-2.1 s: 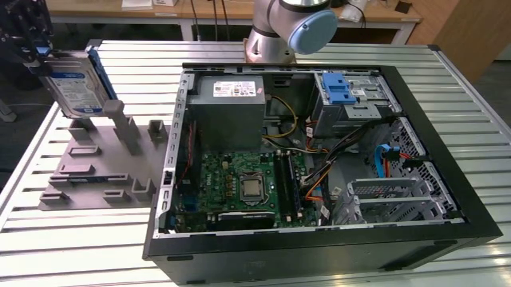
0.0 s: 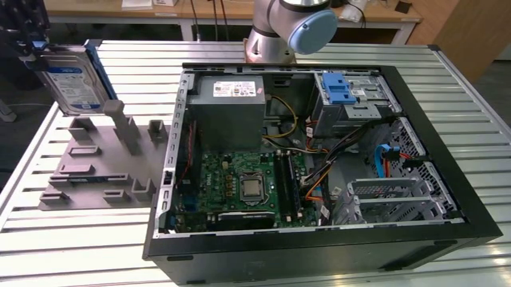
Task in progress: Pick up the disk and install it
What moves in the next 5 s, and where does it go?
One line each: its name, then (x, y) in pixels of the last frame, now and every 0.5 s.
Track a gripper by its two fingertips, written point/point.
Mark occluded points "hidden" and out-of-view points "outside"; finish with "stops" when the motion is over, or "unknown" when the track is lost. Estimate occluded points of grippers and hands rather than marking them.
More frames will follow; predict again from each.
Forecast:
hard disk in blue caddy: (76, 81) (75, 79) (75, 78) (74, 77) (73, 75) (73, 74) (72, 72) (71, 71) (70, 70) stops
gripper: (51, 59)/(44, 69) (50, 58)/(43, 67) (49, 56)/(42, 66) (48, 55)/(41, 65) (47, 54)/(40, 63) (47, 53)/(39, 62) (46, 51)/(39, 61) (45, 50)/(37, 59) (44, 48)/(36, 58) stops

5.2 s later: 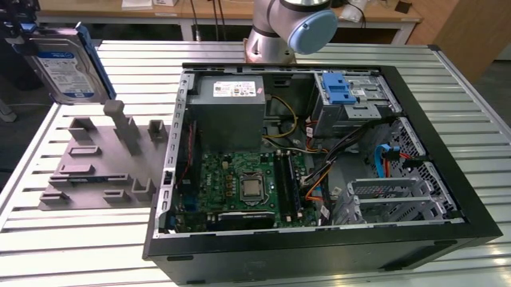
hard disk in blue caddy: (69, 66) (68, 65) (67, 63) (65, 61) (65, 60) (64, 58) (63, 57) (62, 55) (60, 53) (59, 51) (58, 48)
gripper: (41, 44)/(34, 53) (40, 42)/(32, 51) (39, 41)/(31, 50) (38, 39)/(30, 48) (37, 37)/(29, 46) (36, 36)/(28, 45) (35, 33)/(27, 43) (33, 31)/(25, 40) (32, 29)/(23, 38) (30, 26)/(22, 35) (28, 23)/(20, 32)

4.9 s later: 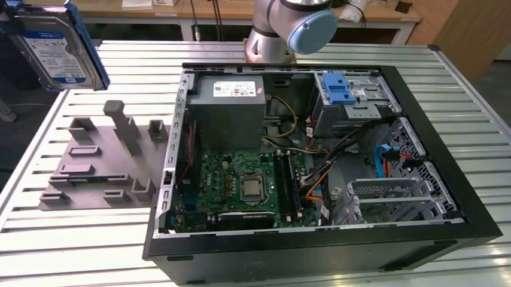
hard disk in blue caddy: (58, 49) (56, 45) (54, 41) (52, 37) (49, 32) (46, 26) (43, 21) (40, 15) (38, 10) stops
gripper: (29, 24)/(20, 33) (27, 20)/(18, 29) (24, 16)/(15, 25) (20, 11)/(11, 20) (17, 5)/(7, 13) outside/(2, 7) outside outside outside outside outside

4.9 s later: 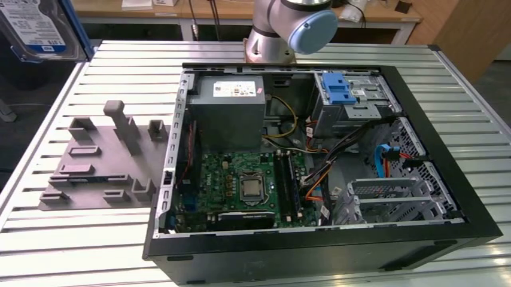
hard disk in blue caddy: (34, 10) (31, 13) (28, 16) (24, 21) (23, 25) (26, 27) (28, 30) (35, 31) (44, 32) (46, 35) (48, 37)
gripper: outside outside outside outside outside outside outside outside (1, 0)/outside (3, 3)/outside (1, 5)/outside

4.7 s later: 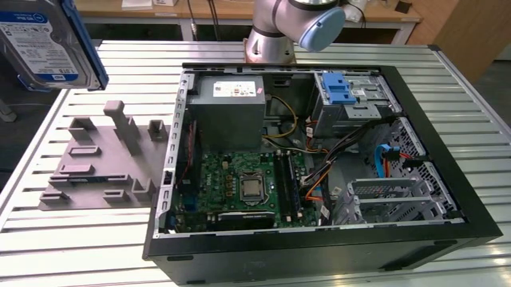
hard disk in blue caddy: (46, 36) (50, 38) (53, 40) (57, 42) (63, 43) (67, 44) (68, 44) (66, 47) (70, 51) (76, 54) (85, 55)
gripper: (2, 4)/outside (1, 7)/outside (6, 8)/outside (13, 9)/(1, 21) (21, 10)/(9, 21) (26, 11)/(15, 22) (26, 11)/(14, 22) (25, 13)/(13, 25) (26, 17)/(14, 30) (34, 19)/(22, 32) (45, 21)/(33, 33)

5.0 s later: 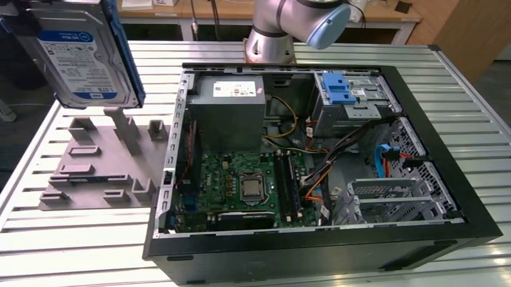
hard disk in blue caddy: (85, 55) (92, 57) (96, 58) (99, 59) (105, 61) (113, 61) (120, 61) (128, 61) (134, 62) (141, 63) (147, 64)
gripper: (45, 21)/(33, 33) (53, 21)/(42, 34) (55, 24)/(44, 37) (58, 25)/(48, 38) (65, 25)/(56, 38) (73, 26)/(64, 39) (81, 26)/(72, 39) (87, 26)/(79, 39) (93, 26)/(85, 39) (100, 26)/(92, 39) (107, 28)/(100, 41)

